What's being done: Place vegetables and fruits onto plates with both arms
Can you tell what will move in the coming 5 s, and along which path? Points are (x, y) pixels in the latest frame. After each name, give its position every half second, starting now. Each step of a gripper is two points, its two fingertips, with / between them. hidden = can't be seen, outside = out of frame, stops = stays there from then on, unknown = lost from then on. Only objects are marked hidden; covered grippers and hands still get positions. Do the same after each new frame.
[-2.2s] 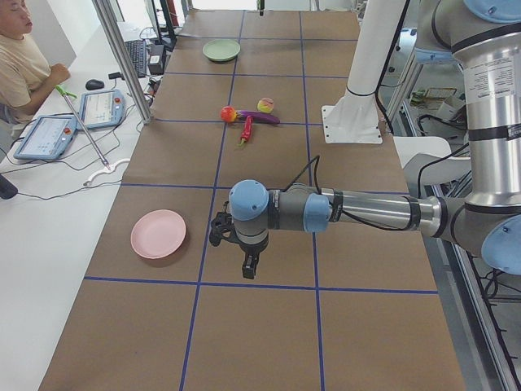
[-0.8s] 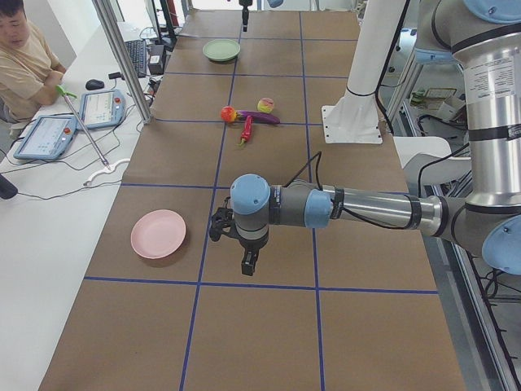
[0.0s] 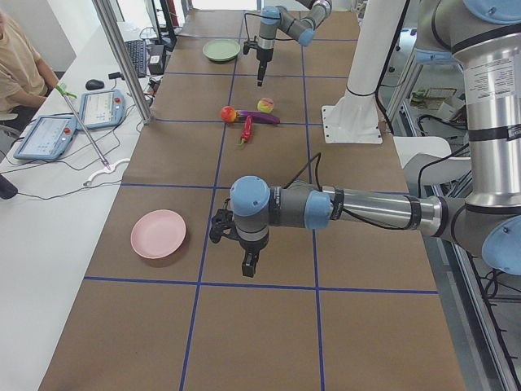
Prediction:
yellow-pink peach: (265, 106) (265, 106) (265, 106) (265, 106) (255, 94) (238, 75) (222, 57) (222, 52) (223, 48) (225, 47) (227, 46)
robot's right gripper: (259, 87)/(261, 79) (261, 106)/(263, 96) (262, 110)/(264, 99) (264, 112)/(266, 100) (265, 112)/(266, 101) (244, 92)/(245, 82) (224, 62)/(223, 54) (219, 53)/(216, 46) (225, 50)/(222, 43) (220, 47)/(217, 40) (218, 63)/(218, 56)

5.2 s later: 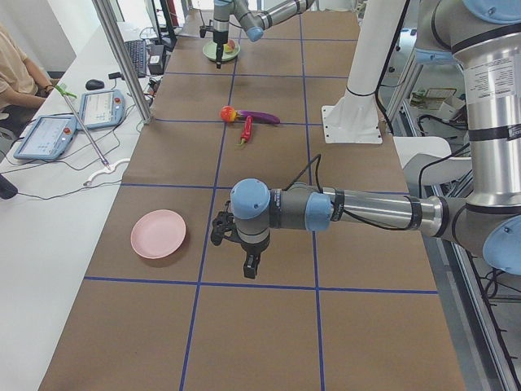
round red fruit: (228, 114) (228, 114) (228, 114) (228, 114) (228, 114) (222, 107) (216, 101) (211, 87) (205, 60) (207, 50) (212, 49)
robot's right gripper: (219, 71)/(220, 64) (226, 97)/(229, 88) (230, 112)/(232, 101) (230, 116)/(231, 104) (229, 119)/(230, 107) (229, 121)/(229, 109) (225, 116)/(225, 107) (208, 91)/(209, 82) (204, 61)/(202, 53) (212, 52)/(210, 43) (213, 47)/(211, 38)

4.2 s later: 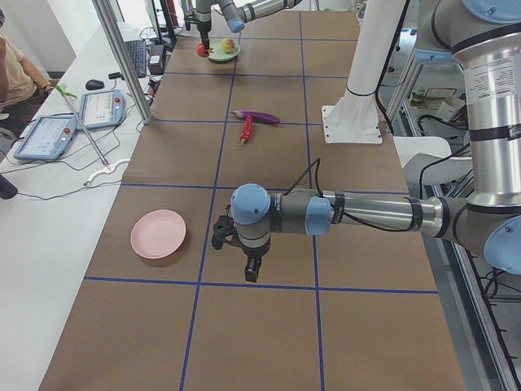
round red fruit: (204, 51) (208, 50) (213, 49) stops
purple eggplant: (257, 116) (257, 116) (257, 116) (257, 116) (257, 116) (257, 116) (257, 116) (257, 116) (257, 116) (249, 114) (236, 111)
robot's left gripper: (254, 276)/(262, 248) (254, 275)/(261, 247) (244, 267)/(253, 239) (216, 236)/(227, 210) (212, 203)/(221, 180) (228, 168)/(233, 148) (239, 139)/(241, 123) (265, 124)/(267, 111) (265, 125)/(268, 113) (263, 122)/(265, 112) (254, 112)/(255, 107)
robot's right gripper: (206, 56)/(204, 47) (214, 51)/(211, 43) (212, 41)/(210, 33) (218, 18)/(217, 12) (246, 9)/(245, 2) (258, 8)/(257, 1) stops

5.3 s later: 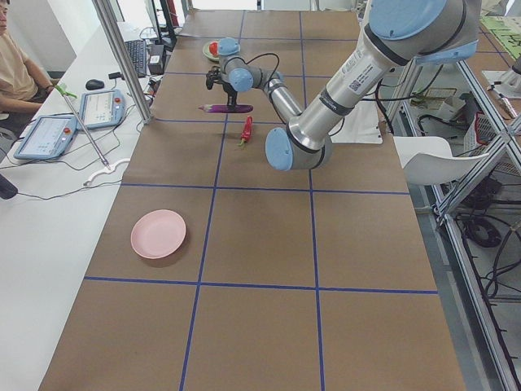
purple eggplant: (227, 108) (201, 150) (174, 192) (157, 221) (158, 223) stops
robot's left gripper: (234, 114)/(235, 108) (188, 152)/(192, 146) (157, 207)/(163, 200) (157, 230)/(168, 218) (161, 206)/(173, 187) (196, 161)/(200, 142) (229, 134)/(224, 118) (246, 130)/(236, 117) (255, 135)/(244, 126) (257, 136)/(246, 128) (252, 132)/(249, 129)

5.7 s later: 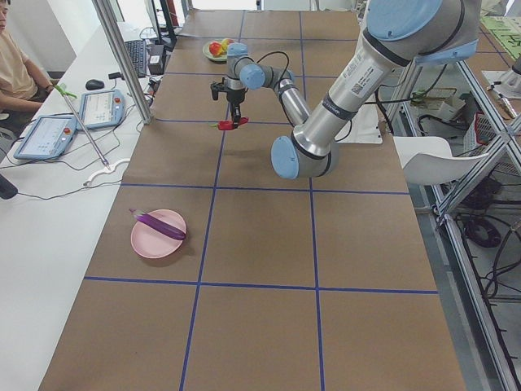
red chili pepper: (230, 125) (202, 151) (180, 179) (169, 211) (158, 243) stops
robot's left gripper: (234, 129)/(234, 126) (207, 150)/(210, 147) (172, 189)/(177, 184) (155, 228)/(160, 223) (156, 236)/(162, 228) (155, 224)/(167, 205) (174, 231)/(185, 208) (210, 249)/(221, 224) (229, 282)/(239, 254) (229, 280)/(239, 250) (237, 279)/(246, 248)

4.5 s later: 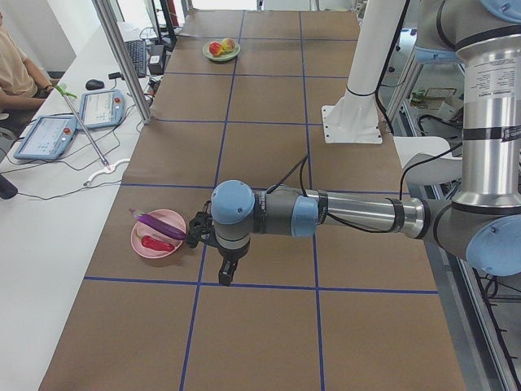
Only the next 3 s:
robot's left gripper: (229, 280)/(239, 250) (237, 279)/(246, 248) (241, 283)/(248, 252) stops

